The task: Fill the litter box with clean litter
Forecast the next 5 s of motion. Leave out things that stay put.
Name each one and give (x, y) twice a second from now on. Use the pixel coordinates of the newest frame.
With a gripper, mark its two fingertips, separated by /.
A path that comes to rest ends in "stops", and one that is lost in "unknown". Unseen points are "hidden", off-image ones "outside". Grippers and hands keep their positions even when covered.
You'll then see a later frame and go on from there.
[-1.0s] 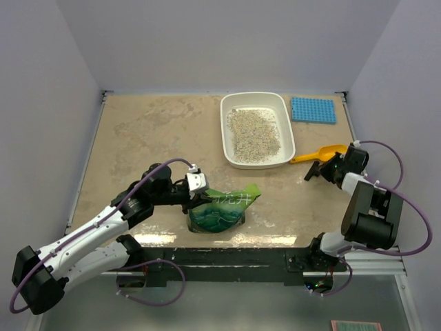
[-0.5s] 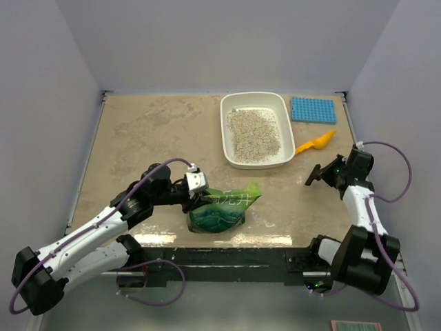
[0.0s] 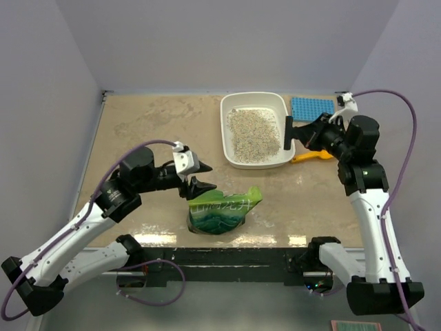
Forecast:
black bag clip: (291, 133) (257, 146) (243, 154) (236, 158) (234, 161) (233, 167) (232, 172) (232, 172) (234, 170) (244, 165) (245, 174)
robot's left gripper: (212, 169)/(216, 185) (229, 162)/(231, 179) (239, 160)/(241, 173) (242, 160)/(243, 171) (242, 167)/(243, 170) (241, 179)/(240, 182) (240, 182)/(240, 185) (241, 182)/(240, 185) (239, 171)/(236, 191) (216, 173)/(221, 198) (210, 186)/(216, 210)
robot's right gripper: (295, 130)/(295, 130) (263, 141)/(263, 141) (249, 149)/(249, 149) (239, 155)/(239, 155) (238, 164)/(240, 153) (245, 170)/(249, 152) (240, 175)/(242, 158) (236, 177)/(237, 162) (236, 168)/(236, 167) (250, 161)/(250, 160) (251, 170)/(251, 170)

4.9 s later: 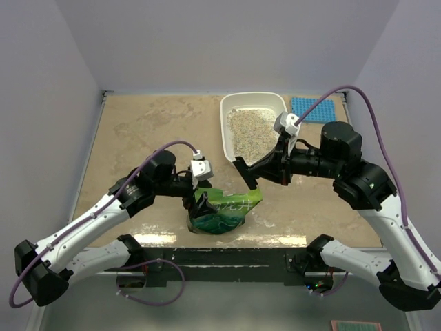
green litter bag: (223, 210) (222, 210) (221, 211) (219, 211) (219, 211) (218, 211) (218, 211) (217, 212) (216, 213) (214, 213) (212, 214)
black bag clip: (246, 172) (243, 180) (237, 189) (230, 191) (225, 191) (225, 193) (227, 193) (228, 194) (229, 197) stops
robot's left gripper: (211, 186)/(217, 210) (208, 197)/(210, 206) (208, 201)/(208, 201) (207, 202)/(207, 202) (206, 202)/(207, 203) (206, 202)/(206, 202) (206, 202)/(206, 202) (205, 203)/(205, 203) (205, 203)/(205, 204) (202, 205)/(202, 206) (201, 206)/(201, 206)
robot's right gripper: (251, 168)/(251, 167) (247, 175)/(247, 175) (240, 185)/(240, 185) (234, 189)/(234, 188) (228, 189)/(228, 188) (228, 191)/(228, 190) (228, 194)/(228, 193) (231, 190)/(231, 189) (232, 196)/(232, 195) (229, 199)/(229, 198) (230, 200)/(230, 199)

